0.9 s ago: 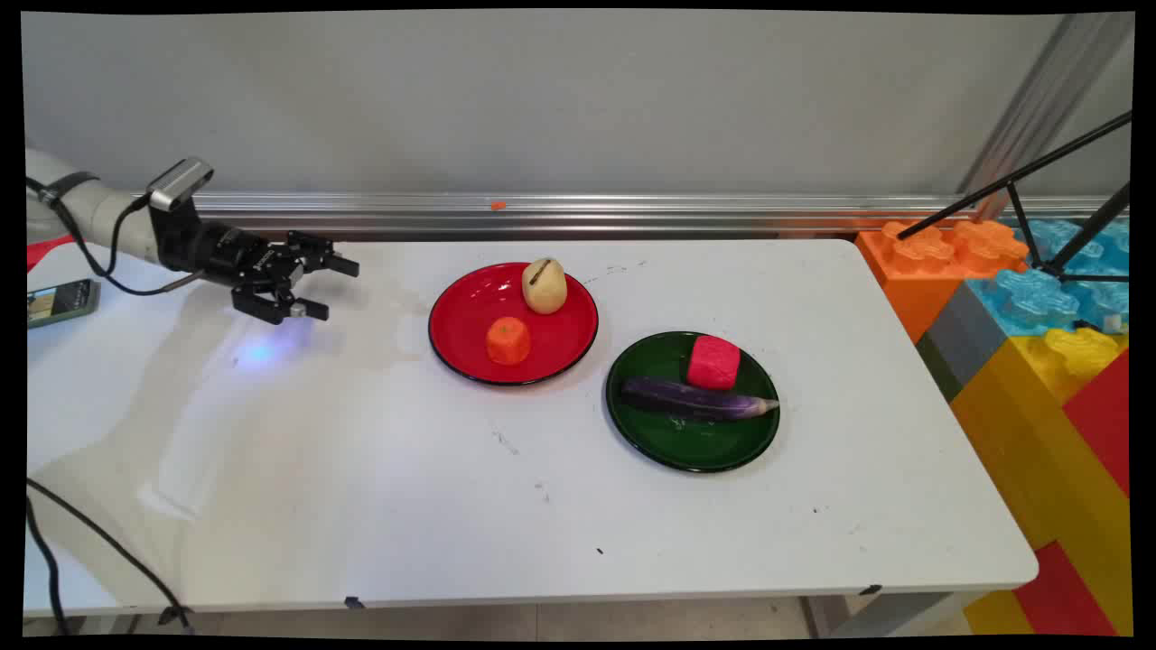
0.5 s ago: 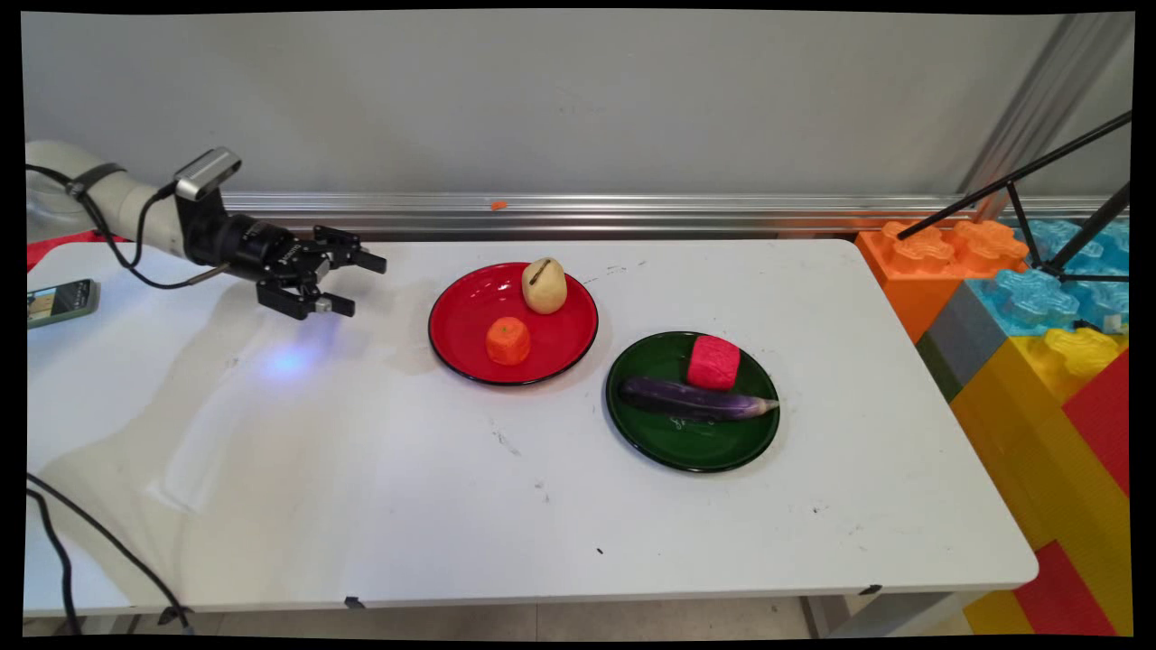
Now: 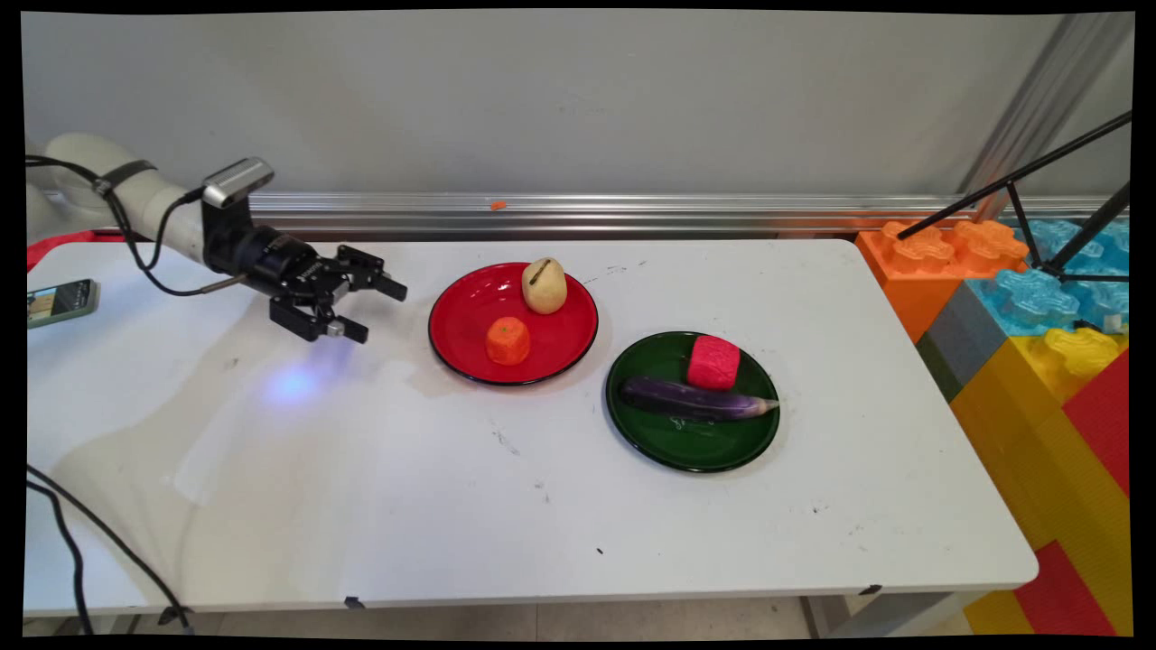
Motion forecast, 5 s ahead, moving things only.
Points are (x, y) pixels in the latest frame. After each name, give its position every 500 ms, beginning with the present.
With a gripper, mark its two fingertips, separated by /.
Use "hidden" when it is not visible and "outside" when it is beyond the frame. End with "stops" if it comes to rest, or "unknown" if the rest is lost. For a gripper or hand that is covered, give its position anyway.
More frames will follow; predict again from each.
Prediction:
black robot gripper: (405, 294)/(367, 336) (447, 296)/(409, 339) (492, 307)/(454, 351) (539, 319)/(505, 364) (583, 332)/(550, 376) (611, 344)/(579, 388) (628, 350)/(599, 396) (641, 353)/(614, 399) (650, 358)/(626, 404) (656, 366)/(633, 410) (659, 372)/(638, 413)

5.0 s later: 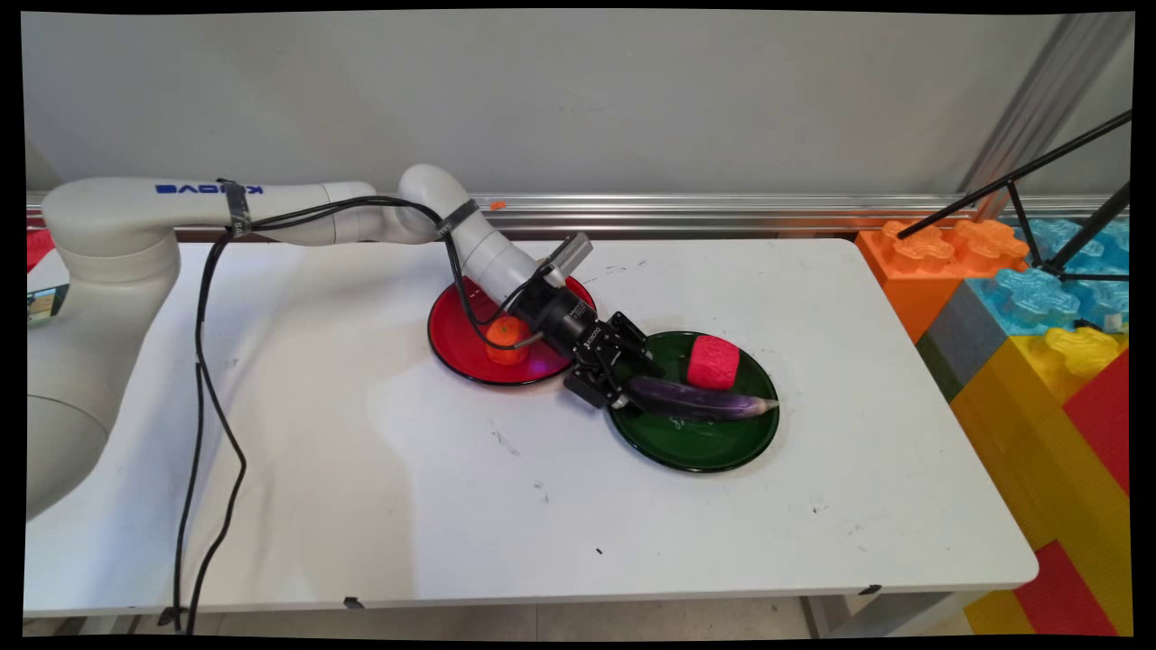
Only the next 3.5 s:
purple eggplant: (695, 399) (697, 407) (703, 395) (689, 377) (620, 394) (550, 422) (535, 442) (524, 460)
black robot gripper: (659, 372)/(638, 413) (654, 377)/(643, 405) (657, 367)/(645, 394) (642, 350)/(628, 375) (574, 365)/(556, 386) (512, 390)/(494, 415) (501, 406)/(478, 433) (495, 421)/(466, 450)

